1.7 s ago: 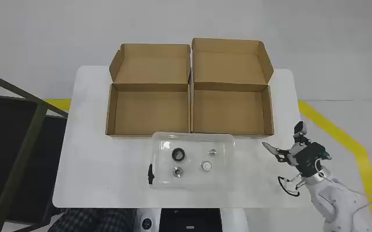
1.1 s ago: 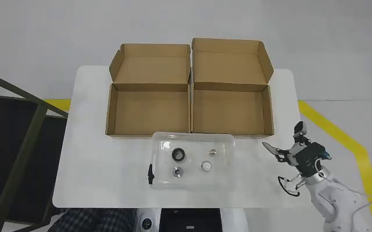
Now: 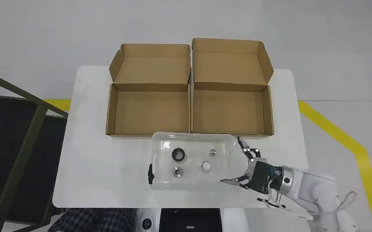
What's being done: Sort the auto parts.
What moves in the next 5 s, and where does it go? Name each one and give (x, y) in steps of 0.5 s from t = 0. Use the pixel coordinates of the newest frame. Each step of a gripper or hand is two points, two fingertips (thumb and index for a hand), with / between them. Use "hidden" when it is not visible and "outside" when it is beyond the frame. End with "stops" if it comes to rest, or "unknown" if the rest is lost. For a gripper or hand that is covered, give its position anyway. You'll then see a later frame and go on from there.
white spray bottle: (206, 166) (206, 166) (206, 166) (206, 166) (206, 166) (206, 164) (204, 151) (213, 129) (227, 112) (223, 114) (213, 111)
robot's right gripper: (221, 183)/(234, 139) (207, 186)/(215, 143) (204, 185)/(211, 144) (202, 180)/(207, 151) (201, 173)/(202, 162) (201, 170)/(203, 158) (195, 163)/(198, 150) (209, 132)/(214, 119) (224, 115)/(230, 102) (221, 119)/(226, 106) (206, 116)/(213, 104)

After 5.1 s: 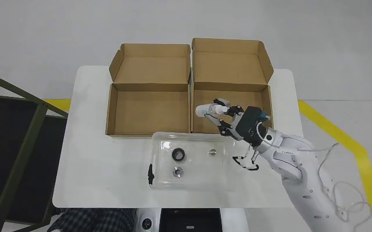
white spray bottle: (210, 110) (207, 107) (205, 104) stops
robot's right gripper: (205, 114)/(212, 103) (200, 110)/(206, 101) (199, 105)/(205, 97) (200, 103)/(206, 96) (197, 110)/(217, 85) (201, 139)/(215, 101) (208, 169)/(216, 128) (210, 180)/(214, 141) (208, 176)/(211, 143) (208, 167)/(210, 144) (209, 157)/(209, 151)

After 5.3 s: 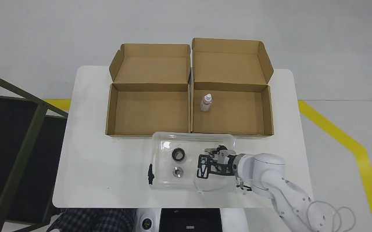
small vial with silver cap: (212, 154) (201, 159) (195, 153) (209, 138) (227, 126) (240, 118) (237, 117) (227, 120) (225, 116) (224, 112) hidden
robot's right gripper: (207, 157)/(208, 152) (196, 163)/(197, 158) (193, 156)/(194, 150) (207, 141)/(209, 134) (229, 129)/(231, 121) (240, 120)/(243, 113) (237, 120)/(239, 112) (223, 124)/(225, 118) (217, 118)/(220, 113) (219, 112)/(221, 108) (219, 109)/(222, 106)

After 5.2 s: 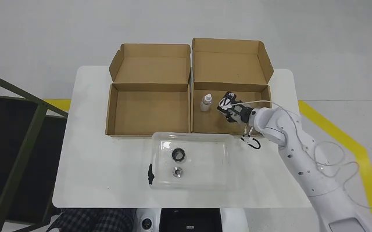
robot's right gripper: (220, 110)/(222, 106) (216, 114)/(221, 104) (214, 121)/(231, 92) (214, 131)/(232, 95) (202, 161)/(213, 120) (186, 179)/(191, 137) (181, 177)/(183, 143) (179, 168)/(180, 144) (176, 165)/(178, 144) (174, 163)/(175, 146) (174, 161)/(175, 144)

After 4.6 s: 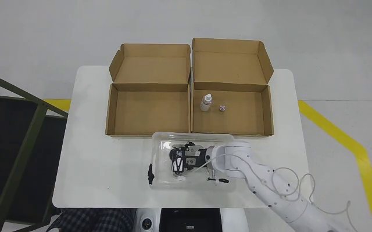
black cylindrical bushing: (176, 154) (177, 152) (183, 143) (190, 132) (198, 123) (200, 120) (189, 121) (173, 119) (170, 113) (171, 115) hidden
human hand: outside outside outside outside outside outside outside outside (46, 231)/(71, 224) (53, 228)/(78, 222) (55, 227)/(80, 221)
robot's right gripper: (174, 163)/(175, 147) (174, 161)/(176, 143) (175, 158)/(176, 139) (182, 145)/(186, 124) (193, 132)/(200, 109) (194, 130)/(201, 106) (182, 134)/(187, 112) (169, 129)/(174, 110) (165, 122)/(171, 105) (165, 122)/(171, 107) (170, 123)/(175, 108)

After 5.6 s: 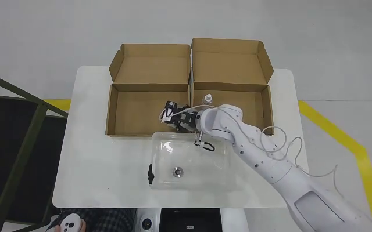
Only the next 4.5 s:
silver metal flange: (178, 172) (178, 172) (178, 172) (178, 172) (178, 172) (178, 172) (178, 172) (179, 168) (180, 160) (181, 152)
human hand: (58, 226)/(83, 220) (50, 230)/(76, 223) outside outside outside outside outside outside outside outside
robot's right gripper: (168, 127)/(175, 107) (163, 126)/(172, 98) (169, 161)/(172, 132) (184, 176)/(184, 146) (187, 177)/(185, 151) (180, 182)/(178, 157) (177, 177)/(176, 163) (175, 173)/(174, 163) (175, 170)/(175, 159) (177, 159)/(178, 148)

